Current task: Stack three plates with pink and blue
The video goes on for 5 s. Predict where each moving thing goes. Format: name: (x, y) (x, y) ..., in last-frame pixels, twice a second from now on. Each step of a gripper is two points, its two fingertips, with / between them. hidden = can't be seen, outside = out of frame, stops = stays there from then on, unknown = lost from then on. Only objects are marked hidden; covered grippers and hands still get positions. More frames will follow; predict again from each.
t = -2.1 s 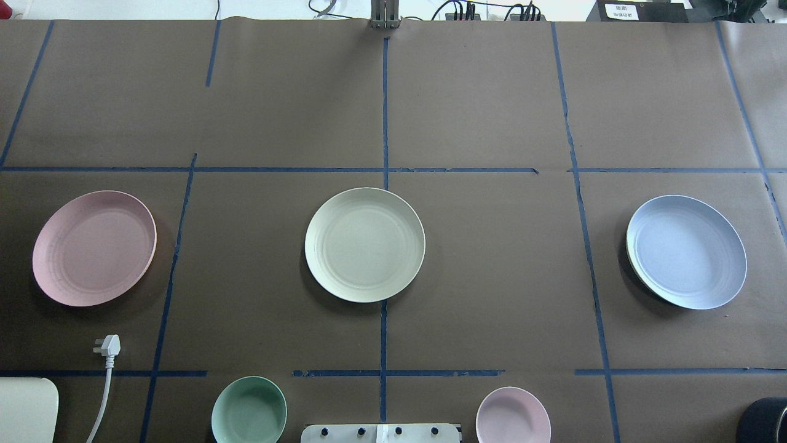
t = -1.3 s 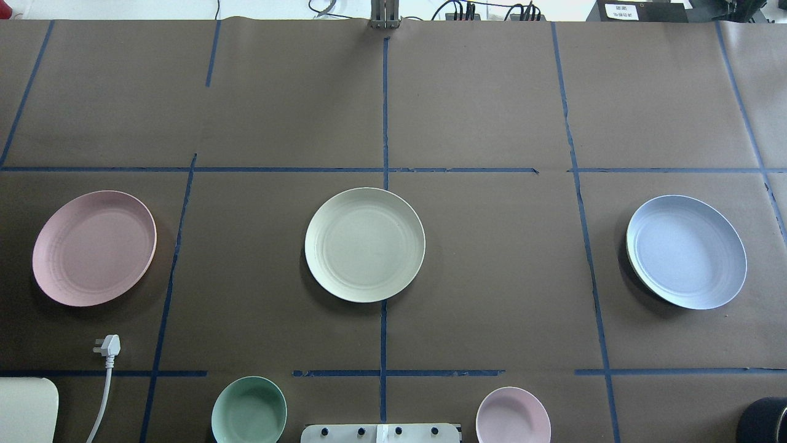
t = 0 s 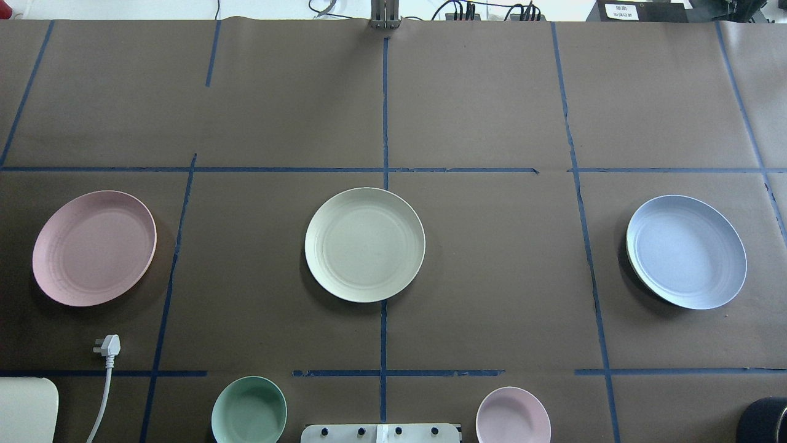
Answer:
pink plate: (95, 247) (95, 247) (95, 247) (95, 247) (95, 247) (57, 223) (104, 167) (207, 188) (319, 219) (359, 234) (361, 239)
robot's left gripper: outside outside/(29, 243) (10, 255)/(55, 249) (25, 258)/(60, 254) (37, 260)/(41, 259) outside (26, 185)/(28, 183) (187, 206)/(189, 205) (281, 253)/(283, 251) (309, 256)/(312, 254) (289, 256)/(321, 235)
robot's right gripper: outside outside outside outside outside outside outside outside outside outside (783, 185)/outside

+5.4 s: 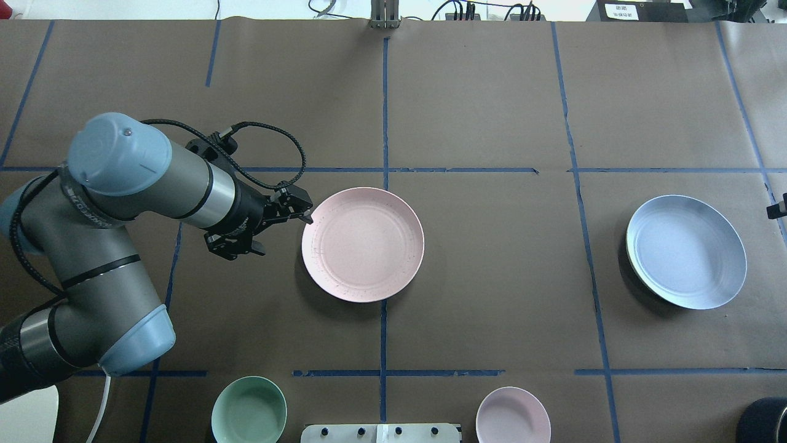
blue plate: (686, 251) (686, 251) (686, 251) (684, 251) (678, 247) (652, 209) (550, 147) (443, 171) (373, 214) (365, 230) (363, 244)
robot's left gripper: (249, 243)/(294, 216) (182, 233)/(234, 214) (127, 226)/(182, 210) (110, 223)/(166, 208) (91, 220)/(148, 207) (32, 205)/(92, 203) outside/(26, 187) outside outside stops
robot's right gripper: (757, 229)/outside (732, 247)/(772, 252) (726, 249)/(762, 253) (725, 249)/(732, 249) (725, 244)/(727, 245) (700, 194)/(701, 194) (609, 153)/(611, 154) (490, 177)/(493, 178) (429, 221)/(432, 222) (422, 227)/(425, 227) (408, 223)/(435, 227)

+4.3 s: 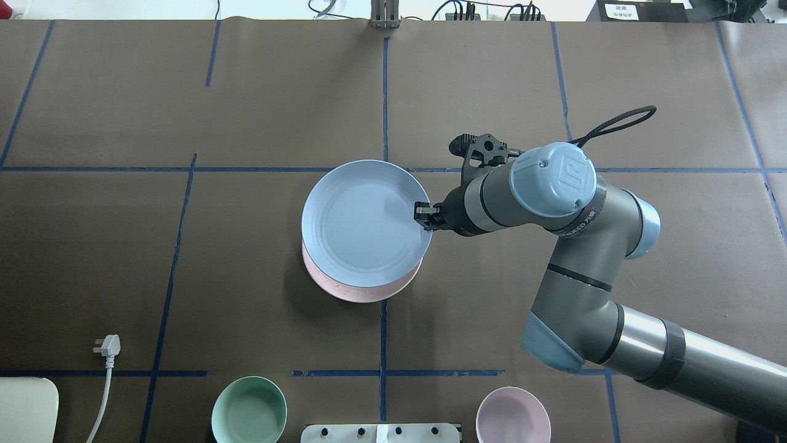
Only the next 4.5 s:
blue plate: (366, 223) (363, 242) stops
robot's right gripper: (424, 227)/(427, 227) (414, 226)/(427, 228) (420, 202)/(464, 210) (526, 147)/(573, 149) (673, 125)/(717, 118) (783, 141)/outside outside outside stops

